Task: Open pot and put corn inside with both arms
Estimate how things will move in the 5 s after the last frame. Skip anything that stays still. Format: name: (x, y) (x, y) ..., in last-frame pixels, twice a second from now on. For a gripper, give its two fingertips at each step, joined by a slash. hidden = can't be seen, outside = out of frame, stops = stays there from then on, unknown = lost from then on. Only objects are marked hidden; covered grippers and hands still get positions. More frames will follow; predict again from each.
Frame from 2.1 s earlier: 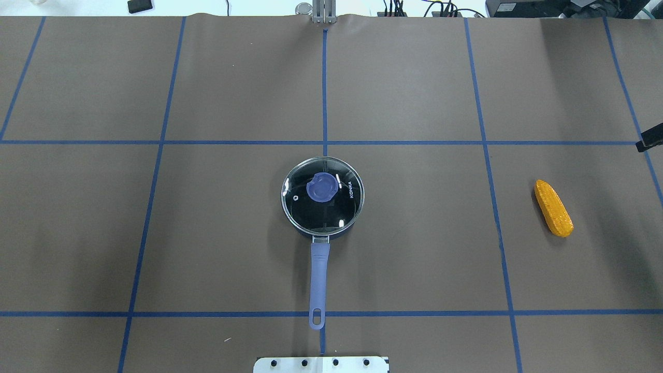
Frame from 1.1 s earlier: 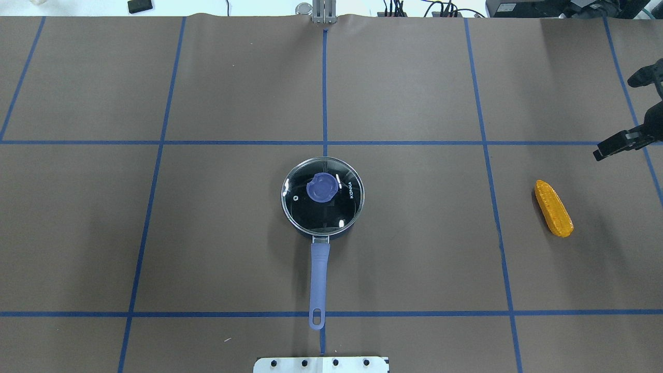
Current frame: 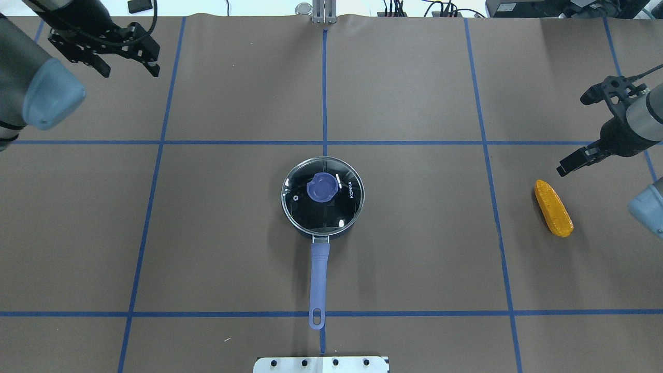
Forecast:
yellow corn cob: (553, 208) (553, 208) (553, 208) (553, 208) (553, 208) (553, 208) (552, 210) (552, 202) (532, 178) (519, 166) (511, 159)
robot's left gripper: (110, 74)/(155, 74) (181, 93)/(228, 87) (230, 109)/(277, 100) (242, 113)/(289, 103) (244, 115)/(291, 106) (243, 117)/(290, 107) (242, 117)/(289, 108) (242, 115)/(289, 106) (264, 133)/(311, 126) (285, 149)/(331, 147) (292, 164)/(336, 167)
robot's right gripper: (561, 171)/(593, 158) (549, 186)/(582, 174) (539, 198)/(571, 186) (548, 212)/(578, 198) (545, 215)/(571, 202) (541, 219)/(567, 205) (544, 218)/(559, 210) (544, 211)/(559, 203) (526, 188)/(541, 181) (500, 166)/(516, 158) (493, 161)/(509, 153)

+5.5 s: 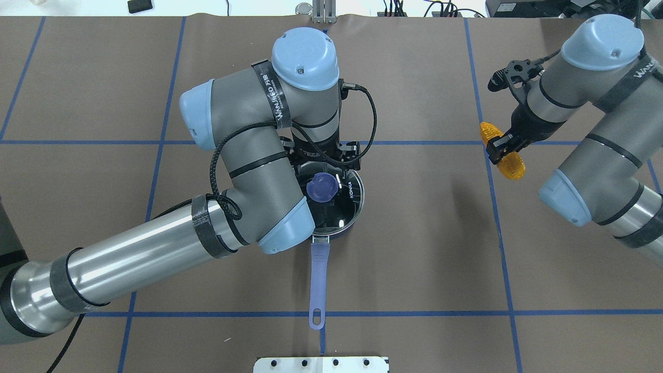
glass lid with blue knob: (322, 195) (322, 195) (322, 195) (322, 195) (322, 195) (324, 196) (324, 197) (323, 196) (315, 190) (288, 169) (251, 153)
yellow corn cob: (502, 151) (502, 151) (502, 151) (503, 151) (503, 151) (503, 152) (501, 152) (496, 151) (480, 151) (435, 155) (383, 165)
robot's left gripper: (300, 170)/(342, 173) (302, 173)/(340, 176) (305, 179)/(337, 181) (306, 180)/(338, 183) (305, 180)/(341, 182) (308, 188)/(342, 190) (310, 190)/(339, 192) (310, 190)/(340, 192) (304, 185)/(334, 187) (281, 161)/(311, 164) (233, 146)/(262, 151)
robot's right gripper: (493, 160)/(509, 153) (493, 160)/(509, 153) (494, 161)/(510, 154) (494, 161)/(510, 154) (494, 161)/(510, 154) (494, 161)/(510, 154) (494, 162)/(510, 155) (492, 163)/(508, 155) (476, 159)/(491, 151) (434, 162)/(450, 154) (374, 175)/(391, 167)

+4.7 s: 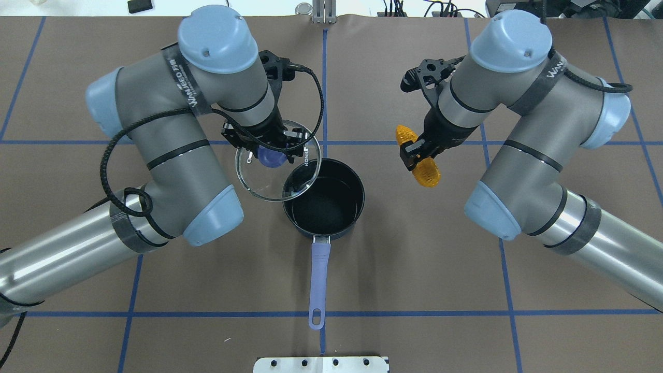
glass lid with blue knob: (278, 161) (242, 151) (217, 146) (190, 141) (150, 152) (113, 170) (101, 180) (102, 187) stops
yellow corn cob: (417, 156) (368, 169) (330, 183) (331, 199) (337, 199) stops
robot's left gripper: (260, 153)/(290, 158) (222, 143)/(251, 149) (199, 137)/(227, 145) (169, 131)/(196, 142) (127, 145)/(152, 156) (92, 161)/(116, 171) (79, 172)/(103, 182) (84, 178)/(108, 187) stops
robot's right gripper: (409, 167)/(425, 159) (353, 180)/(370, 172) (323, 192)/(340, 182) (311, 195)/(347, 175) (333, 174)/(370, 154) (347, 169)/(383, 150) (371, 150)/(405, 129) (408, 144)/(440, 123) (441, 142)/(473, 122) (449, 143)/(480, 123) (450, 144)/(481, 123)

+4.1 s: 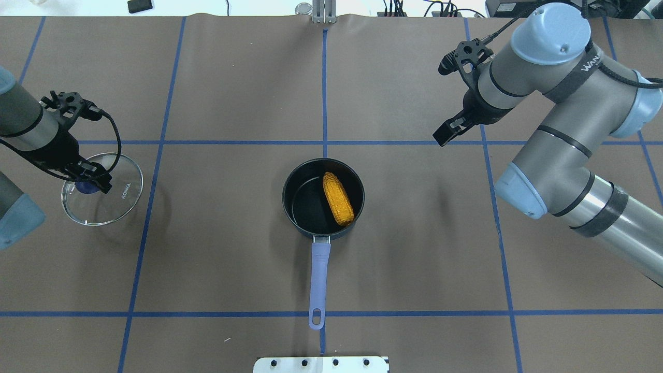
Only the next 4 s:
robot's left gripper: (83, 181)/(107, 189) (83, 182)/(106, 190) (82, 183)/(106, 191) (85, 183)/(110, 192) (81, 179)/(115, 191) (51, 140)/(87, 152) outside/(9, 122) outside outside
robot's right gripper: (445, 142)/(477, 123) (449, 144)/(480, 123) (450, 144)/(481, 124) (450, 144)/(481, 124) (451, 142)/(482, 121) (476, 118)/(510, 99) (538, 91)/(574, 79) (625, 109)/(661, 100) outside

